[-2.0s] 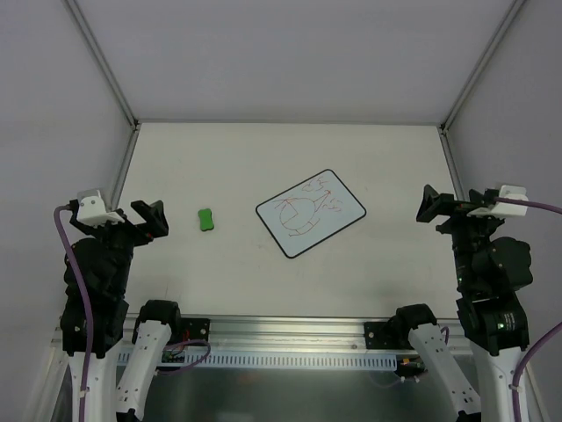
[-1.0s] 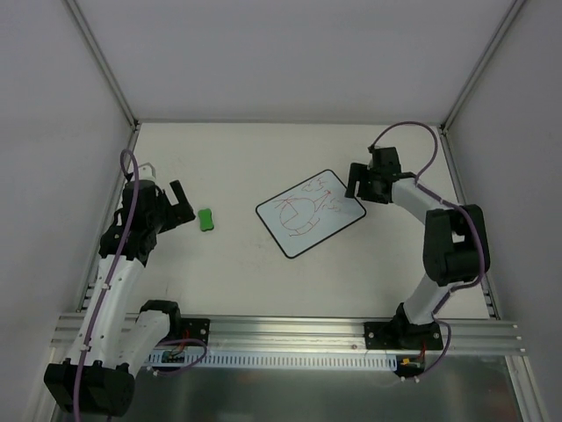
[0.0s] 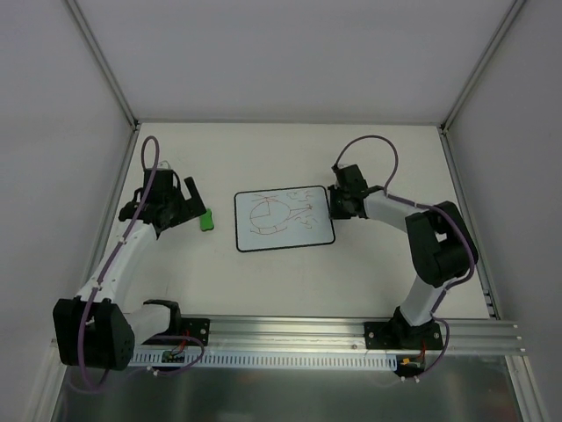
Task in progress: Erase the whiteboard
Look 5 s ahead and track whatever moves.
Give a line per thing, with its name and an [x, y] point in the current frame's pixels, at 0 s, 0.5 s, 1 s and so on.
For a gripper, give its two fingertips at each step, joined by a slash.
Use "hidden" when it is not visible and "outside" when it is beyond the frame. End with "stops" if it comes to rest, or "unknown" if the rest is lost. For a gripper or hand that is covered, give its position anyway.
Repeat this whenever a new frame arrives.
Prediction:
green bone-shaped eraser: [205, 220] [205, 220] [205, 220] [206, 220] [240, 209] [261, 205] [270, 200] [254, 199] [245, 214] [257, 226] [250, 230]
robot's left gripper: [174, 220]/[203, 208] [186, 217]/[207, 209] [197, 217]/[213, 212] [202, 217]/[208, 215] [241, 205]/[243, 204] [265, 202]/[268, 202] [268, 198]/[271, 198] [254, 198]/[257, 198] [256, 221]/[260, 221] [246, 219]/[250, 219] [258, 230]/[262, 230]

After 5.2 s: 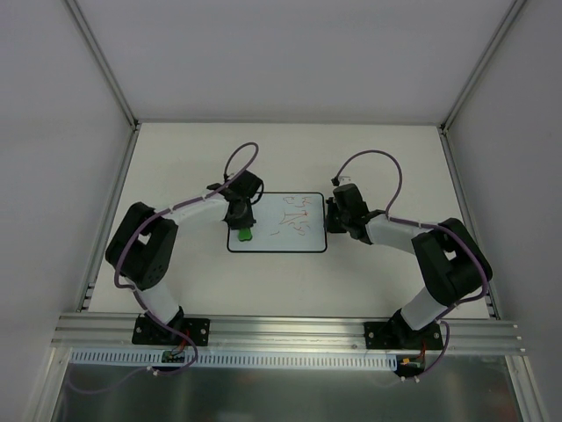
black-framed whiteboard: [277, 222] [276, 222] [274, 222] [269, 222] [269, 222] [270, 222] [270, 222] [270, 222] [271, 222] [285, 219] [290, 219]
green bone-shaped eraser: [244, 230] [247, 231] [285, 226] [265, 209] [276, 210] [282, 219] [282, 219] [282, 219] [283, 218] [294, 212] [285, 204]
robot's left gripper: [241, 228]/[245, 227] [244, 227]/[248, 227] [290, 227]/[293, 227] [259, 205]/[263, 205] [286, 213]/[289, 213] [261, 209]/[289, 211] [209, 212]/[237, 206] [208, 219]/[234, 212] [217, 217]/[232, 213] [235, 227]/[235, 226] [242, 231]/[242, 231]
robot's right gripper: [326, 224]/[326, 224] [323, 225]/[323, 225] [323, 225]/[323, 225] [317, 228]/[317, 228] [317, 228]/[317, 228] [319, 233]/[333, 232] [286, 216]/[304, 212] [277, 218]/[293, 215] [280, 216]/[288, 215] [292, 210]/[299, 209] [285, 200]/[290, 198]

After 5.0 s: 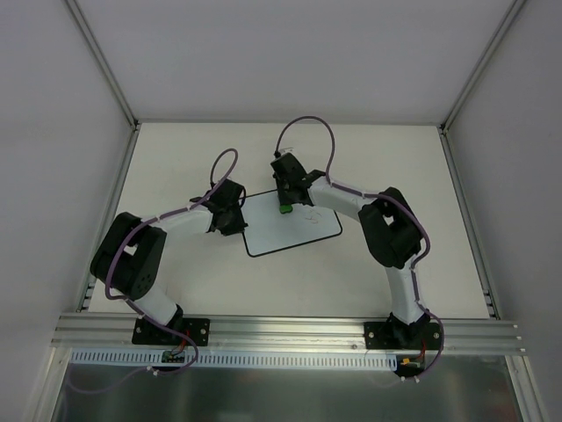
green bone-shaped eraser: [284, 203] [298, 198] [313, 194] [323, 190] [310, 190] [304, 199] [311, 213] [320, 214] [311, 218] [295, 221] [340, 212]
robot's right gripper: [284, 199]/[289, 198] [313, 186]/[316, 186] [291, 196]/[293, 195] [333, 186]/[335, 186] [301, 188]/[303, 188] [322, 195]/[324, 195] [302, 213]/[303, 213] [332, 210]/[333, 210] [306, 215]/[308, 215] [292, 219]/[293, 218] [377, 207]/[377, 207]

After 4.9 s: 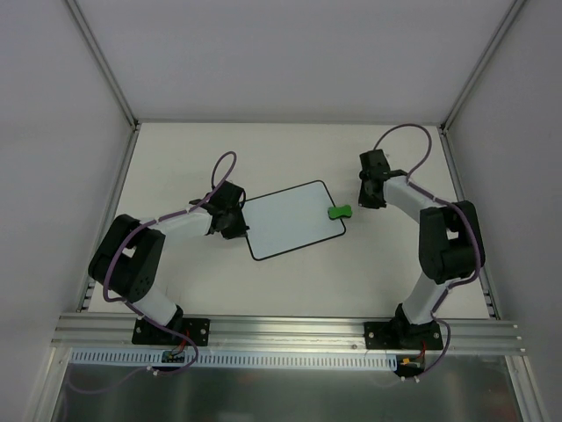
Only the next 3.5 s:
green bone-shaped eraser: [340, 212] [339, 213] [339, 213] hidden hidden [371, 200] stops
robot's left gripper: [244, 235]/[245, 235] [241, 238]/[246, 236] [224, 240]/[251, 233] [198, 219]/[227, 209] [187, 218]/[218, 209] [157, 200]/[192, 191] [91, 196]/[133, 185] [80, 204]/[123, 192]
robot's right gripper: [368, 206]/[368, 206] [359, 209]/[373, 211] [317, 213]/[333, 209] [317, 215]/[329, 213] [352, 204]/[367, 206] [385, 166]/[421, 169] [445, 183]/[491, 190] [444, 188]/[490, 193]

